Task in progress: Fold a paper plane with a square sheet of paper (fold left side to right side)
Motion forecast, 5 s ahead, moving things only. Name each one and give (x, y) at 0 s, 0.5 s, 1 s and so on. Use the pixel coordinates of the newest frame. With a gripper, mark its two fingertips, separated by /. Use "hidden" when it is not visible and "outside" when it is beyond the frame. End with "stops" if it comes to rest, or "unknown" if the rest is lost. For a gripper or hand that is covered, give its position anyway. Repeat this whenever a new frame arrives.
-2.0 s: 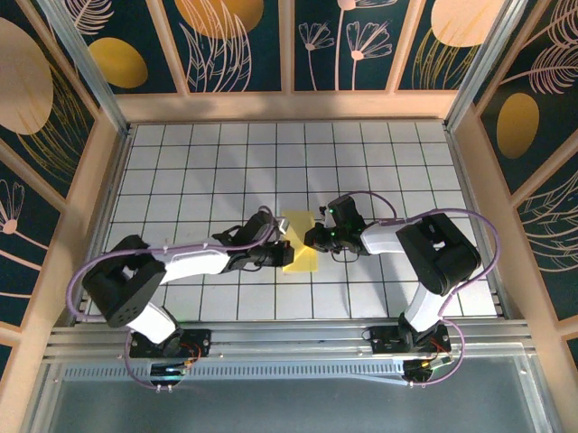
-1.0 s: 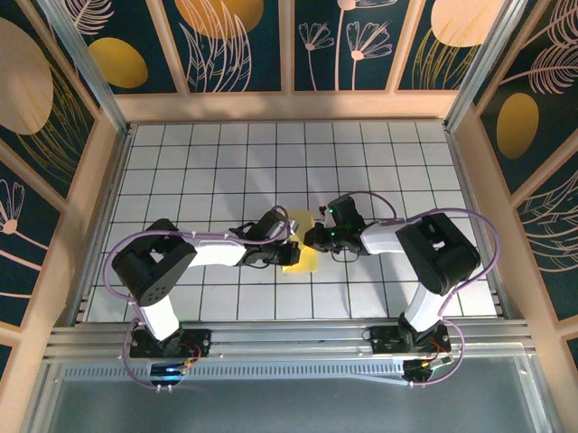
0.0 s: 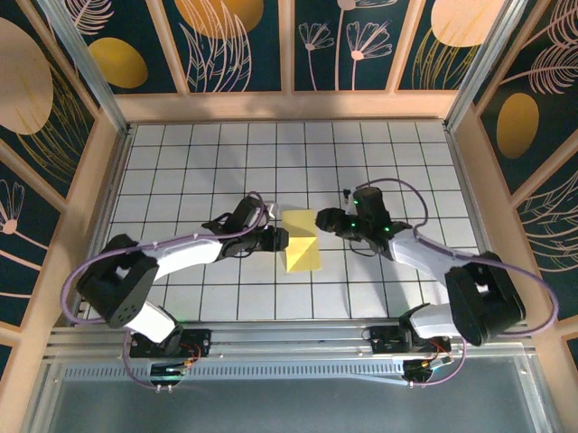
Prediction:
yellow sheet of paper: (301, 240) (301, 240) (292, 234) (288, 234) (288, 235) (289, 233) (291, 220) (292, 206) (293, 201) stops
robot's left gripper: (274, 238)/(286, 239) (288, 239)/(292, 239) (284, 229)/(284, 229) (279, 229)/(280, 229) (279, 229)/(279, 229) (277, 233)/(278, 233) (276, 235)/(278, 235) (255, 227)/(275, 225) (255, 218)/(267, 216) (283, 220)/(289, 217) (288, 218)/(290, 217)
robot's right gripper: (317, 220)/(330, 225) (332, 232)/(346, 237) (317, 240)/(328, 244) (298, 232)/(306, 235) (293, 225)/(301, 229) (291, 224)/(298, 228) (291, 224)/(294, 226) (296, 216)/(296, 216) (318, 185)/(318, 185) (309, 191)/(309, 191) (306, 192)/(306, 192)

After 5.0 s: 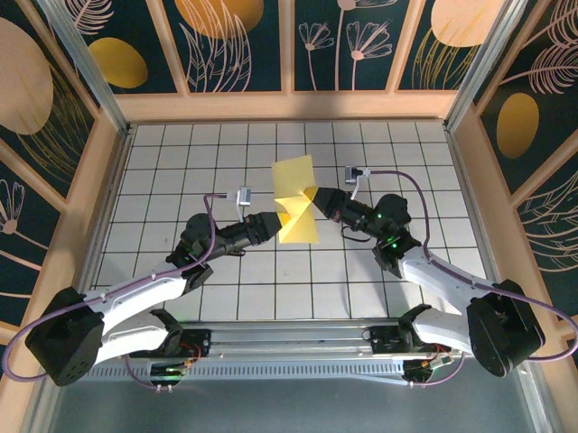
yellow sheet of paper: (295, 200) (288, 202) (274, 213) (275, 227) (290, 234) (302, 240) (302, 240) (302, 240) (303, 240) (293, 242) (291, 241)
robot's left gripper: (288, 218)/(290, 217) (282, 220)/(282, 220) (268, 227)/(268, 227) (260, 247)/(260, 247) (294, 258)/(299, 259) (310, 246)/(325, 245) (279, 224)/(293, 219) (254, 237)/(268, 229) (255, 242)/(270, 235) (263, 252)/(276, 246) (270, 250)/(281, 245)
robot's right gripper: (306, 192)/(306, 192) (316, 190)/(322, 192) (362, 205)/(386, 212) (376, 208)/(406, 219) (371, 212)/(401, 221) (359, 219)/(387, 226) (335, 229)/(339, 232) (318, 235)/(318, 235) (319, 242)/(319, 242) (309, 241)/(309, 241) (306, 241)/(306, 241)

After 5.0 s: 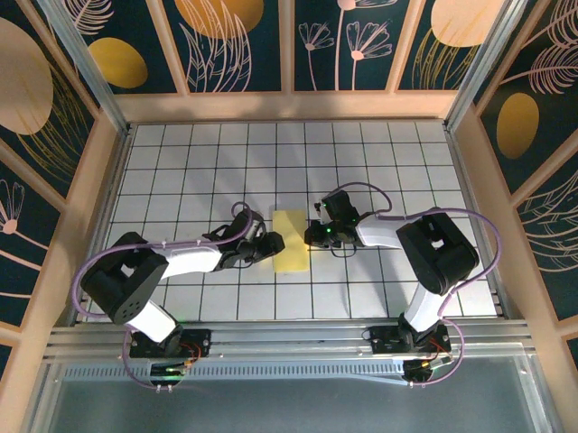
robot's left gripper: (270, 250)/(281, 245) (273, 247)/(283, 243) (278, 241)/(283, 239) (279, 242)/(279, 242) (280, 242)/(280, 241) (280, 242)/(280, 241) (279, 241)/(281, 241) (263, 231)/(275, 226) (285, 230)/(286, 230) (286, 239)/(286, 239) (286, 238)/(287, 238)
robot's right gripper: (306, 241)/(306, 241) (306, 241)/(306, 241) (306, 241)/(306, 241) (305, 232)/(315, 233) (292, 265)/(307, 255) (280, 276)/(295, 260) (282, 264)/(282, 264) (286, 266)/(287, 266) (283, 271)/(283, 271) (285, 272)/(286, 272) (289, 264)/(289, 264)

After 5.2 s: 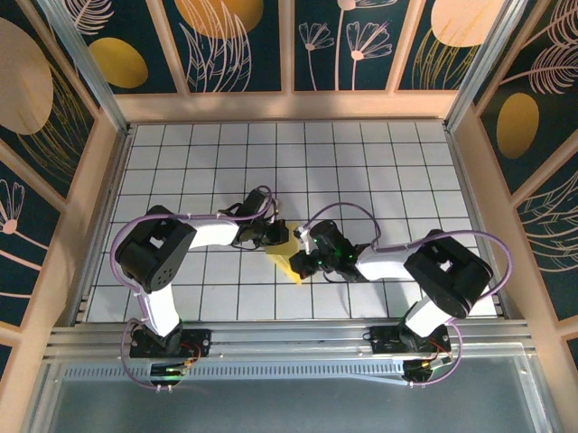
robot's left gripper: (286, 238)/(287, 238) (287, 238)/(287, 238) (287, 238)/(287, 238) (287, 238)/(287, 238) (287, 238)/(287, 238) (287, 235)/(290, 234) (277, 219)/(278, 219) (278, 250)/(278, 250) (282, 255)/(282, 255) (279, 257)/(280, 257) (278, 258)/(278, 258)

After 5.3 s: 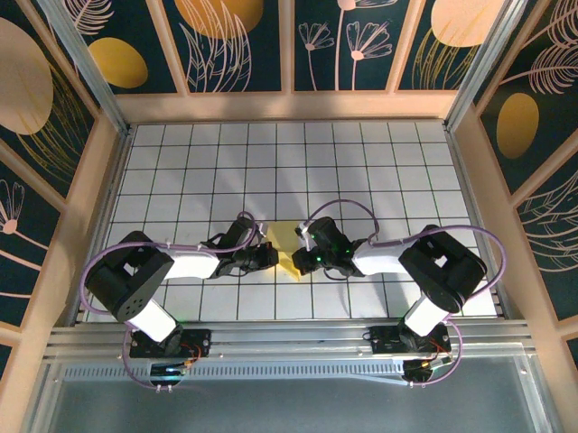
robot's right gripper: (295, 260)/(295, 260) (293, 253)/(300, 251) (295, 250)/(295, 250) (292, 274)/(292, 274) (294, 276)/(294, 276) (294, 278)/(294, 278) (296, 280)/(296, 280) (304, 283)/(304, 283) (293, 272)/(293, 272) stops

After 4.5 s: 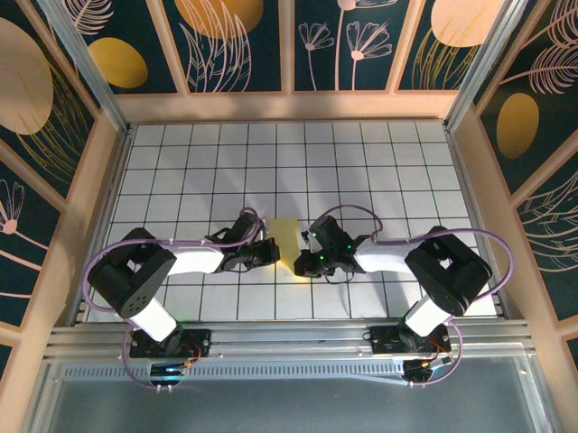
robot's left gripper: (278, 255)/(278, 255) (276, 252)/(278, 252) (279, 254)/(279, 254) (286, 259)/(286, 259) (286, 259)/(286, 258) (284, 257)/(284, 257) (265, 245)/(265, 245) (257, 231)/(257, 231) (278, 252)/(278, 252) stops

